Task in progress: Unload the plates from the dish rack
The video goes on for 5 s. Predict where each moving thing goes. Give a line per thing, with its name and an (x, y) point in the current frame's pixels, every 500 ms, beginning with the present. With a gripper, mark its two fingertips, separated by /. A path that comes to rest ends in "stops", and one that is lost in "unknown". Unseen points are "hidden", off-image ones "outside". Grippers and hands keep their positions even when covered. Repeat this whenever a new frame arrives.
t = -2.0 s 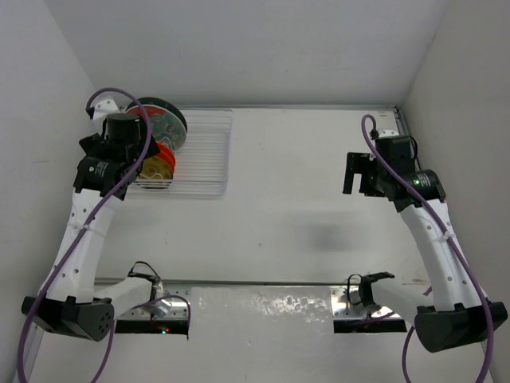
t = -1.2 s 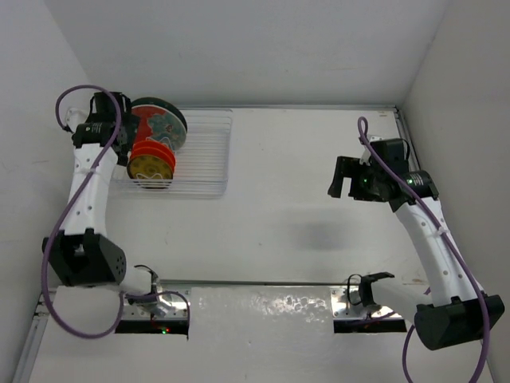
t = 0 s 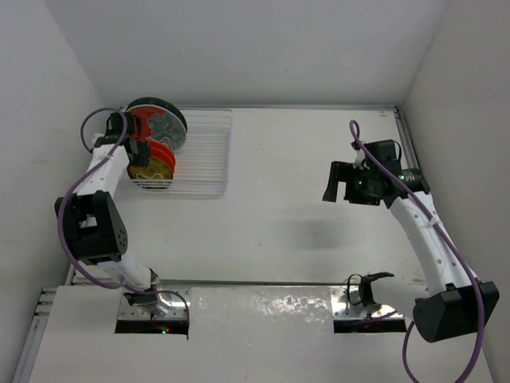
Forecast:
small yellow patterned plate: (151, 172) (140, 158) (235, 106) (280, 161) (297, 158) (341, 173) (356, 180) stops
robot's left gripper: (147, 160)/(148, 156) (138, 142)/(139, 140) (237, 90)/(238, 89) (287, 185)/(288, 186) (298, 177)/(301, 186) (208, 129)/(239, 136) (142, 150)/(165, 131) (144, 157)/(155, 140) (146, 161)/(153, 149) (149, 150)/(150, 149) (145, 141)/(145, 140)
robot's right gripper: (325, 198)/(353, 200) (324, 193)/(352, 195) (330, 177)/(359, 185) (339, 129)/(359, 149) (306, 168)/(307, 169) (348, 180)/(349, 181) (370, 181)/(392, 198) (360, 174)/(387, 189) (354, 180)/(382, 193) (353, 174)/(381, 187) (354, 160)/(383, 174)

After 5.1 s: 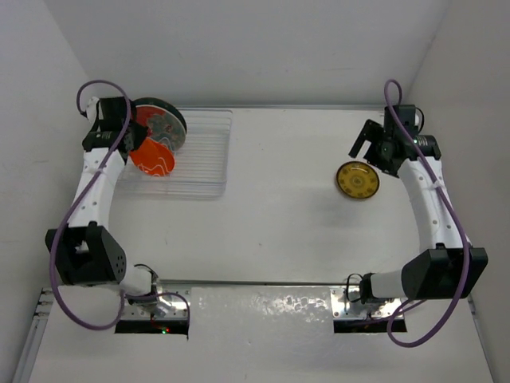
small orange plate: (147, 154) (245, 158) hidden (338, 159) (356, 168) (358, 181) stops
small orange plate: (153, 158) (153, 158) (153, 158) (153, 158) (153, 158) (153, 158) (153, 158) (153, 158) (153, 157) (152, 143) (257, 155)
robot's left gripper: (142, 135)/(143, 134) (258, 153)/(259, 154) (297, 174)/(297, 175) (273, 154)/(296, 177) (197, 137)/(228, 137) (177, 149)/(207, 141) (147, 166)/(170, 146) (142, 156)/(155, 137) (154, 146)/(155, 144) (149, 134)/(150, 132) (266, 156)/(268, 156)
robot's right gripper: (355, 155)/(383, 169) (315, 100)/(340, 116) (302, 158)/(320, 167) (342, 159)/(343, 160) (370, 167)/(372, 168) (362, 170)/(381, 189) (357, 196)/(380, 212) (341, 191)/(368, 205) (340, 201)/(368, 213) (337, 183)/(364, 196) (309, 131)/(333, 147)

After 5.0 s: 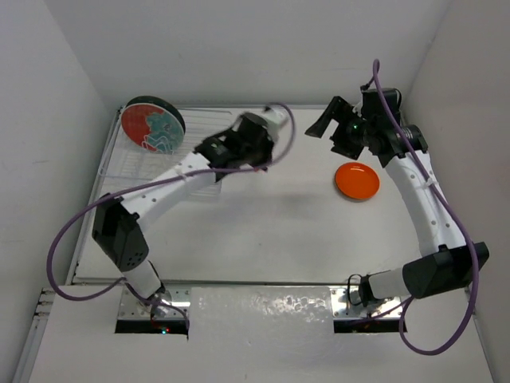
small orange plate: (257, 155) (304, 167) (327, 176) (362, 177) (357, 178) stops
robot's left gripper: (267, 156)/(268, 157) (296, 183)/(297, 184) (267, 153)/(291, 175) (228, 161)/(256, 173) (210, 146)/(241, 147) (153, 134)/(177, 116) (134, 116)/(141, 97) (146, 106)/(147, 102) (148, 104)/(148, 102) (148, 108)/(149, 101) (145, 122)/(151, 96)
robot's right gripper: (309, 131)/(333, 147) (304, 158)/(323, 170) (340, 178)/(341, 179) (371, 182)/(372, 183) (359, 167)/(376, 189) (350, 200)/(375, 215) (336, 205)/(362, 218) (336, 209)/(363, 220) (334, 204)/(361, 216) stops

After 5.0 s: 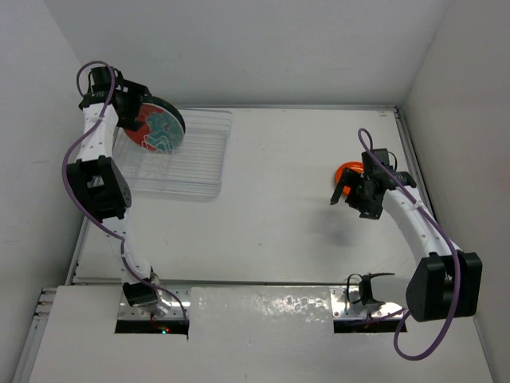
red and teal floral plate: (152, 128) (152, 128) (151, 129) (151, 128) (162, 125) (271, 144) (281, 166) (273, 180) (269, 189) stops
robot's left gripper: (145, 122)/(151, 96) (149, 115)/(152, 105) (149, 113)/(150, 112) (146, 113)/(147, 111) (139, 100)/(140, 98) (297, 133)/(299, 134) (290, 170)/(292, 171) (284, 180)/(287, 184) (280, 187)/(297, 202) (162, 92)/(181, 70) (163, 101)/(167, 87)
robot's right gripper: (333, 203)/(360, 214) (333, 202)/(360, 214) (332, 202)/(359, 214) (330, 202)/(356, 213) (327, 178)/(353, 189) (376, 156)/(406, 176) (416, 169)/(447, 197) (405, 171)/(436, 197) (394, 170)/(425, 194) (373, 170)/(402, 190) (351, 181)/(380, 196)

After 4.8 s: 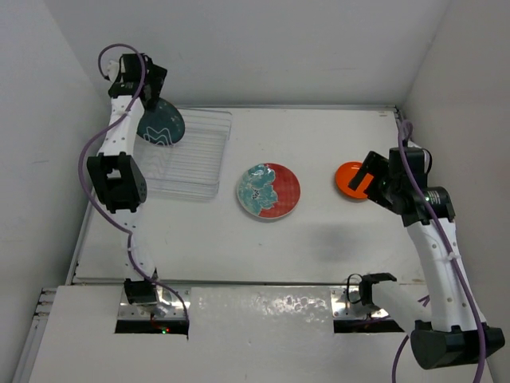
large dark teal plate: (155, 120) (156, 120) (156, 120) (156, 96) (221, 97) hidden hidden (272, 176) (269, 188) stops
robot's left gripper: (157, 100)/(165, 76) (164, 101)/(165, 97) (160, 103)/(160, 101) (149, 75)/(150, 74) (227, 69)/(229, 69) (295, 140)/(296, 141) (290, 161)/(291, 163) (283, 174)/(284, 175) (291, 193)/(292, 195) (287, 210)/(288, 212) (290, 210)/(292, 212)
robot's right gripper: (352, 182)/(381, 198) (349, 177)/(378, 191) (348, 176)/(377, 190) (350, 175)/(379, 189) (368, 165)/(399, 182) (411, 153)/(446, 177) (411, 157)/(447, 181) (408, 159)/(444, 183) (408, 161)/(443, 184) (403, 159)/(437, 182) (399, 158)/(433, 179)

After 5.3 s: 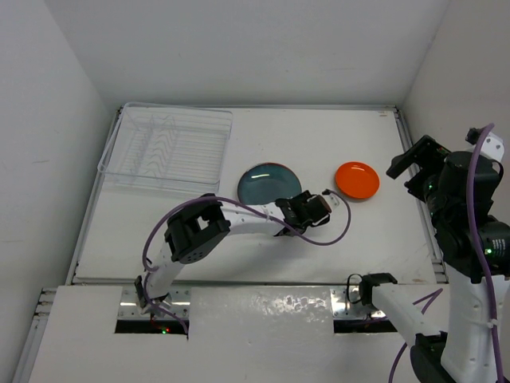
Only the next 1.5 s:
robot's left gripper: (289, 206)/(295, 215) (278, 193)/(295, 216) (181, 122)/(215, 117) (116, 172)/(147, 153)
robot's right gripper: (398, 158)/(431, 179) (395, 158)/(428, 178) (362, 170)/(396, 178) (376, 188)/(414, 193)

